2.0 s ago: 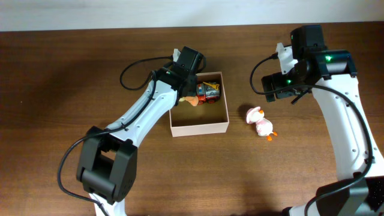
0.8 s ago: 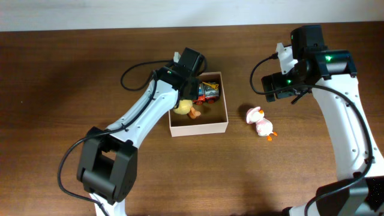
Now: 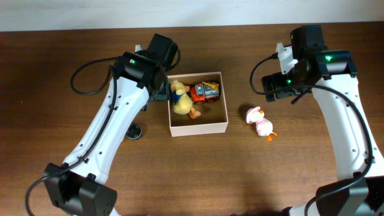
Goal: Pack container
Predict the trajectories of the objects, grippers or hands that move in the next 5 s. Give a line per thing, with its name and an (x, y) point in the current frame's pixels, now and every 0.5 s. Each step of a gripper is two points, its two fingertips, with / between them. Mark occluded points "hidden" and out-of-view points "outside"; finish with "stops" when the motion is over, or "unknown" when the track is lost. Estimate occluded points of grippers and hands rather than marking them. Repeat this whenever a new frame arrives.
black round toy: (134, 131) (134, 131) (134, 131) (134, 131) (134, 131) (132, 136) (129, 148) stops
yellow ball with blue marks: hidden (115, 135) hidden hidden hidden (114, 136) (109, 139) (106, 145) (107, 148) (106, 146) hidden
robot's left gripper: (129, 93)/(156, 92) (127, 114)/(151, 113) (124, 121)/(152, 123) (124, 124)/(151, 130) (127, 125)/(149, 132) (127, 127)/(143, 132) (123, 125)/(143, 131) (120, 139)/(143, 145) (121, 145)/(144, 149) (121, 150)/(144, 153) (125, 149)/(142, 151)

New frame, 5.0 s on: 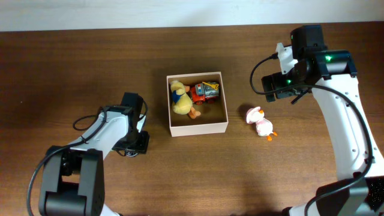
black round toy: (131, 149) (132, 149) (132, 148) (132, 142) (137, 123) (159, 100) stops
robot's left gripper: (125, 149)/(142, 151) (125, 149)/(142, 151) (126, 148)/(141, 151) (126, 139)/(141, 141) (125, 119)/(141, 121) (129, 101)/(151, 105) (130, 84)/(154, 88) (140, 88)/(162, 91) (146, 88)/(167, 90) (149, 94)/(169, 96) (152, 95)/(168, 96)

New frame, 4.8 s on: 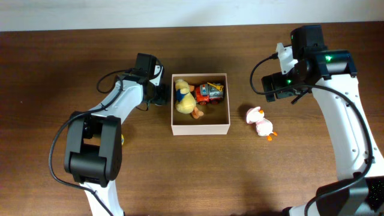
black round toy: (159, 98) (158, 98) (158, 98) (157, 95) hidden hidden hidden hidden hidden (183, 119) (183, 120)
robot's left gripper: (151, 95)/(167, 96) (153, 97)/(167, 98) (154, 98)/(166, 99) (153, 94)/(166, 95) (146, 87)/(160, 88) (167, 94)/(181, 98) (181, 101)/(195, 107) (181, 109)/(194, 114) (177, 107)/(191, 113) (176, 109)/(190, 115) (174, 109)/(192, 116)

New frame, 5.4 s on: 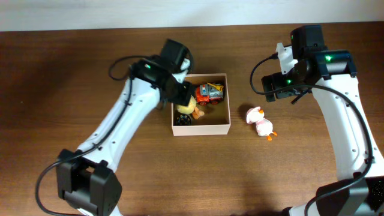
pink and white toy duck: (260, 122) (260, 122) (260, 122) (260, 122) (260, 122) (260, 123) (260, 124) (259, 124) (259, 109) (236, 92) (206, 96)
robot's left gripper: (167, 90)/(186, 95) (114, 95)/(141, 91) (107, 119)/(132, 111) stops
robot's right gripper: (266, 92)/(296, 84) (266, 92)/(296, 84) (266, 92)/(296, 84) (266, 92)/(296, 84) (258, 87)/(287, 80) (252, 105)/(274, 100) (251, 123)/(269, 119) (259, 126)/(261, 125) (263, 118)/(263, 118) (231, 89)/(231, 89) (206, 99)/(206, 99)

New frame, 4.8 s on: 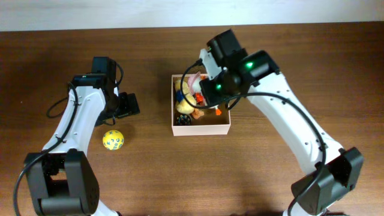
yellow ball with blue marks: (113, 140) (113, 140) (113, 140) (113, 140) (115, 140) (118, 140) (121, 139) (132, 125) (172, 95) (202, 99) (199, 110)
pink and white toy duck: (204, 92) (208, 103) (214, 108) (214, 111) stops
robot's left gripper: (106, 120)/(134, 112) (106, 120)/(134, 112) (106, 120)/(134, 112) (106, 120)/(134, 112) (106, 124)/(134, 116) (101, 136)/(129, 127) (118, 139)/(122, 137) (126, 120)/(129, 119) (179, 90)/(183, 90) (200, 94)/(206, 95) (191, 99)/(212, 103)
robot's right gripper: (207, 94)/(207, 94) (210, 102)/(210, 102) (216, 106)/(216, 106) (210, 111)/(225, 108) (215, 91)/(243, 86) (262, 87)/(293, 90) (260, 101)/(289, 104) stops

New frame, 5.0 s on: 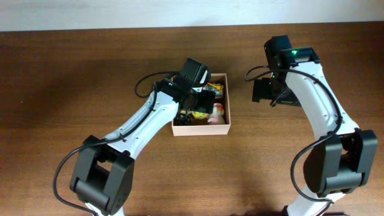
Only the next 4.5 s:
robot's left gripper: (191, 99)/(212, 103) (206, 93)/(206, 93) (205, 104)/(205, 104) (205, 109)/(205, 109) (188, 74)/(188, 74) (117, 70)/(141, 66) (101, 71)/(133, 64) stops
robot's right gripper: (260, 100)/(289, 103) (260, 100)/(289, 103) (260, 100)/(289, 103) (260, 100)/(289, 103) (260, 100)/(289, 103) (260, 100)/(289, 103) (260, 100)/(289, 103) (260, 100)/(289, 103) (261, 98)/(291, 101) (300, 69)/(341, 79)

